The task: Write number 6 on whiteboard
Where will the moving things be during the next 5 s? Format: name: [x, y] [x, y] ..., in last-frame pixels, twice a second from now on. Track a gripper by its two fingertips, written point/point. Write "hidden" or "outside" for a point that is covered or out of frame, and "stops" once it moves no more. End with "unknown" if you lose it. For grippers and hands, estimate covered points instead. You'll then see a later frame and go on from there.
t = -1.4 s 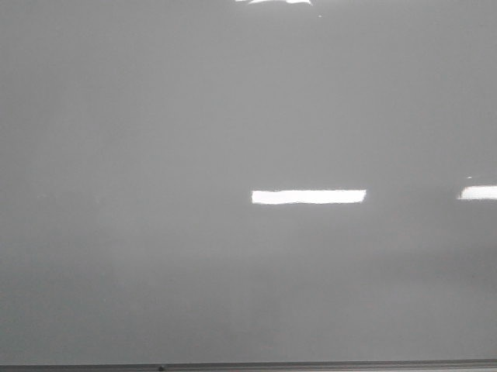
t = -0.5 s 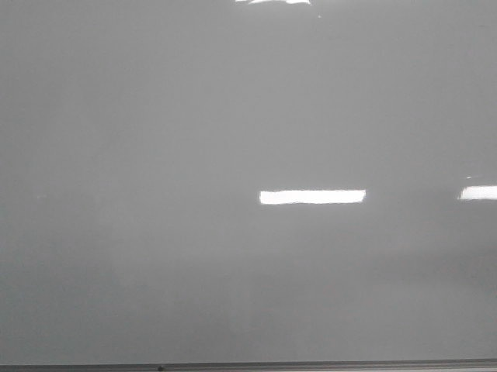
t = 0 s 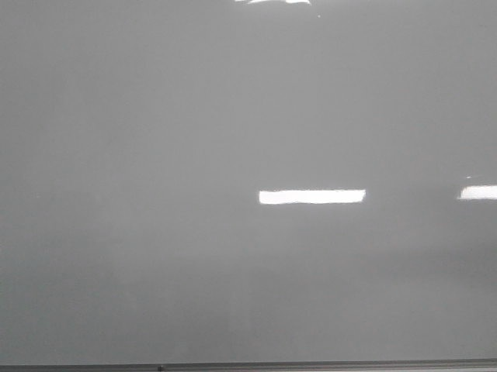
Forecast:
white marker with black tip: hidden hidden hidden hidden hidden hidden hidden [11, 102] [149, 99] [214, 94] [240, 93]
left gripper: outside outside outside outside outside outside outside [12, 130]/[2, 105] [131, 140]/[122, 100] [194, 138]/[187, 93] [217, 136]/[210, 90]
right gripper: outside outside outside outside outside outside outside outside [392, 89]/[399, 26] [283, 103]/[276, 62] [277, 103]/[265, 64]

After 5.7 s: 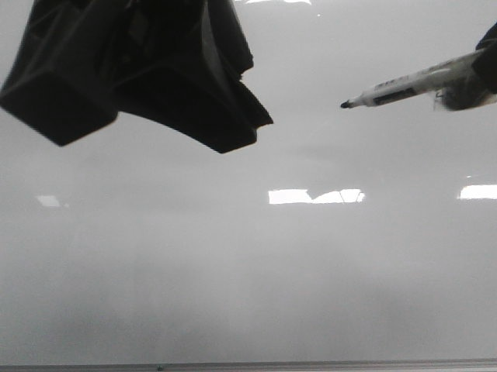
white marker with black tip: [444, 76] [445, 42] [413, 47] [372, 62] [331, 77] [311, 100] [270, 95] [231, 77] [226, 75] [224, 76] hidden
left gripper: [255, 132]/[244, 64] [212, 79]/[222, 46] outside outside outside [14, 48]/[17, 12] [110, 78]/[109, 25] [217, 104]/[211, 43] [223, 89]/[217, 55] [225, 88]/[219, 57] outside
right gripper: [483, 76]/[483, 45] [480, 45]/[483, 17] [443, 54]/[445, 23] [396, 73]/[398, 39] [349, 92]/[350, 54] [347, 112]/[343, 75] [329, 105]/[317, 64] [303, 86]/[285, 41] [294, 79]/[278, 35] [266, 76]/[262, 46] outside

